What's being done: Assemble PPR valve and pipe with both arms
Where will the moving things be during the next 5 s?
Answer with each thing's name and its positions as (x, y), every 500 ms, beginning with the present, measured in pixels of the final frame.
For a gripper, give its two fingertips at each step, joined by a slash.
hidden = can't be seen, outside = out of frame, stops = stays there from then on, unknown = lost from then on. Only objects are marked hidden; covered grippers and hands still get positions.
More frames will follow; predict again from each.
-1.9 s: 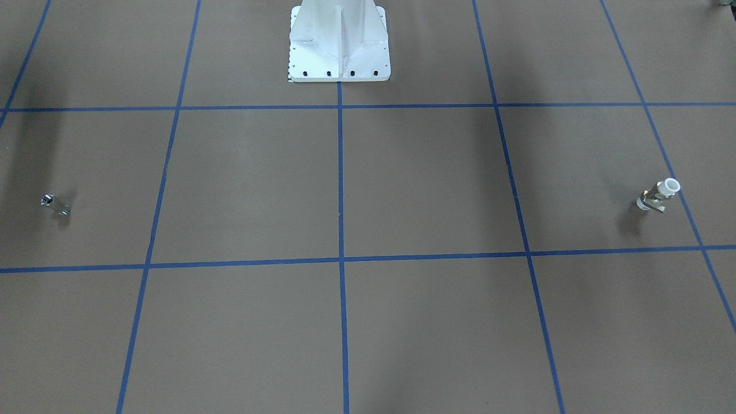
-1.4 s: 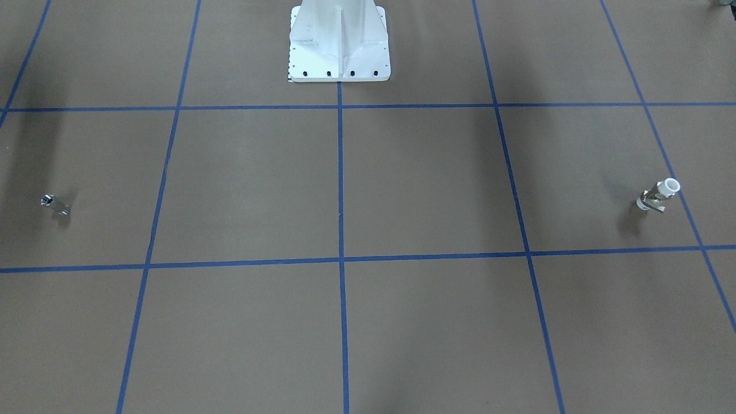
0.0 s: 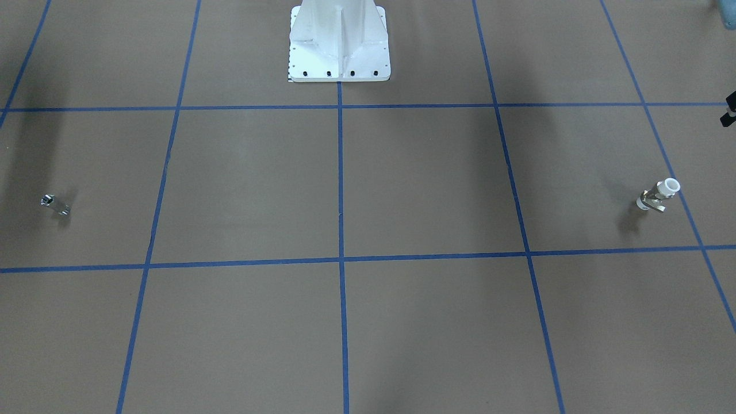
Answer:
white and brass PPR valve: (658, 195) (658, 195) (658, 195) (658, 195) (658, 195) (658, 195) (647, 197) (628, 200) (535, 200) (435, 199) (367, 204)
robot's left gripper: outside/(715, 131) (716, 170)/(674, 165) (692, 185)/(653, 179) (688, 193)/(652, 187) (682, 192)/(655, 187) (680, 191)/(655, 186) (672, 190)/(657, 187) (651, 191)/(635, 189) (547, 193)/(531, 192) (435, 187)/(419, 188) (370, 192)/(353, 193)

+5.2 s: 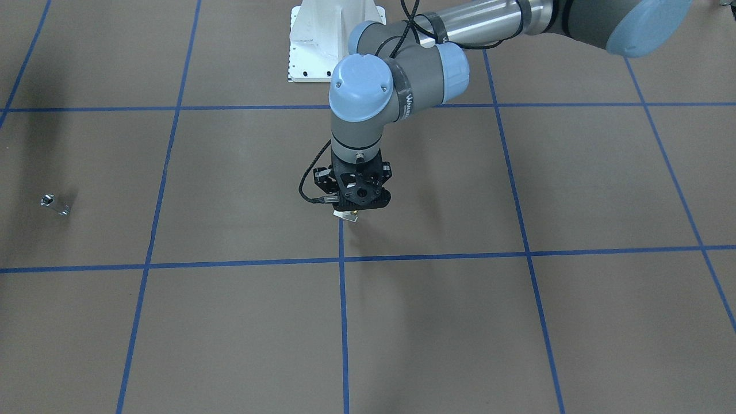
robot's left gripper: (360, 195)/(344, 196) (353, 198)/(337, 200) (348, 197)/(332, 199) (348, 199)/(332, 200) (350, 200)/(334, 201) (357, 199)/(328, 202) (359, 192)/(323, 194) (416, 172)/(378, 170) (451, 159)/(414, 156) (456, 159)/(418, 156) (459, 161)/(422, 158)
robot's right gripper: outside outside outside outside outside outside outside outside (14, 169)/outside (47, 179)/(2, 185) (71, 188)/(32, 194)

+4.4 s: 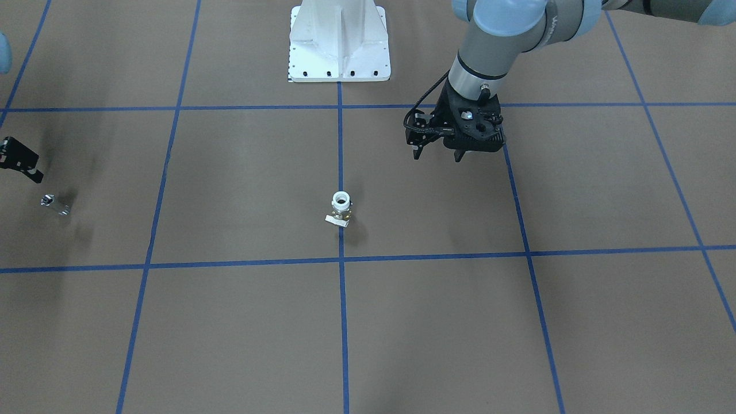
small chrome pipe fitting: (54, 205) (54, 205) (54, 205) (54, 205) (54, 205) (54, 205) (54, 205) (70, 207) (103, 212) (192, 200) (279, 186)
robot's left gripper: (455, 159)/(417, 156) (459, 161)/(421, 158) (460, 161)/(422, 158) (460, 162)/(422, 159) (461, 161)/(423, 159) (461, 161)/(423, 159) (462, 162)/(424, 159) (462, 161)/(424, 159) (473, 161)/(435, 158) (543, 163)/(504, 157) (603, 163)/(561, 155)
robot's right gripper: (37, 177)/outside (67, 184)/(26, 190) (75, 197)/(37, 203) (69, 194)/(33, 200) (68, 195)/(39, 201) (67, 195)/(39, 201) (63, 196)/(40, 201) (54, 199)/(42, 201) (72, 205)/(58, 207) (217, 195)/(204, 195) (315, 171)/(302, 170)

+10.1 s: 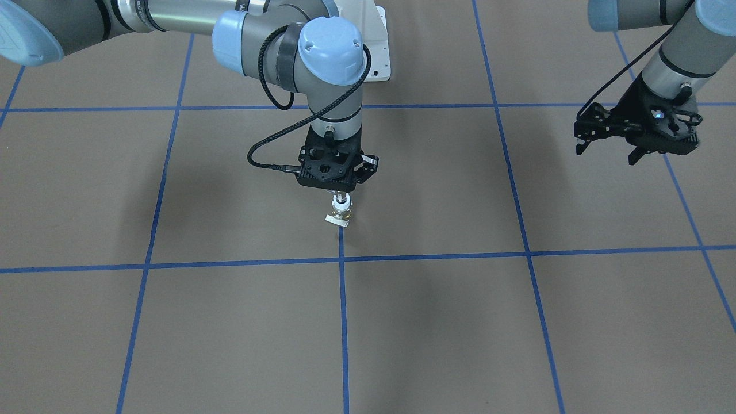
robot's left gripper: (627, 162)/(579, 152) (626, 161)/(578, 151) (626, 160)/(578, 150) (625, 160)/(578, 150) (624, 159)/(577, 149) (624, 159)/(576, 149) (624, 159)/(576, 148) (623, 158)/(575, 148) (626, 153)/(578, 142) (679, 145)/(628, 133) outside/(687, 118)
robot's right gripper: (344, 186)/(332, 185) (342, 186)/(329, 184) (344, 186)/(331, 184) (343, 188)/(331, 186) (344, 190)/(331, 188) (344, 190)/(332, 188) (345, 190)/(332, 188) (352, 191)/(323, 186) (348, 186)/(303, 180) (245, 171)/(198, 169) (113, 174)/(62, 176)

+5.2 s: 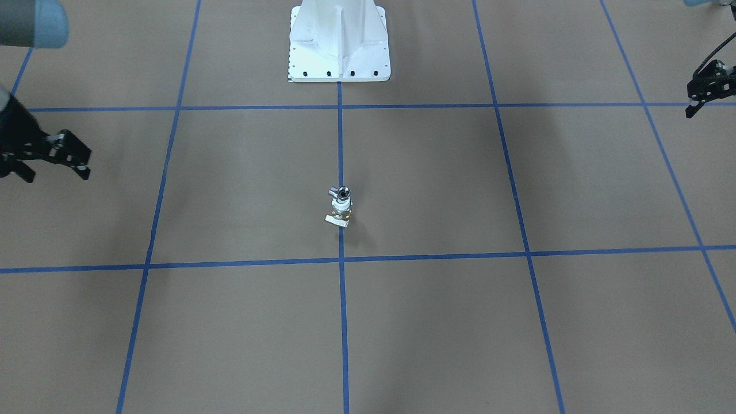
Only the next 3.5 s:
robot's left gripper: outside/(692, 112) outside/(713, 103) outside/(725, 98) outside/(732, 113) outside/(731, 117) outside/(719, 114) outside/(728, 118) outside
robot's right gripper: (59, 172)/(7, 176) outside outside outside outside outside outside outside

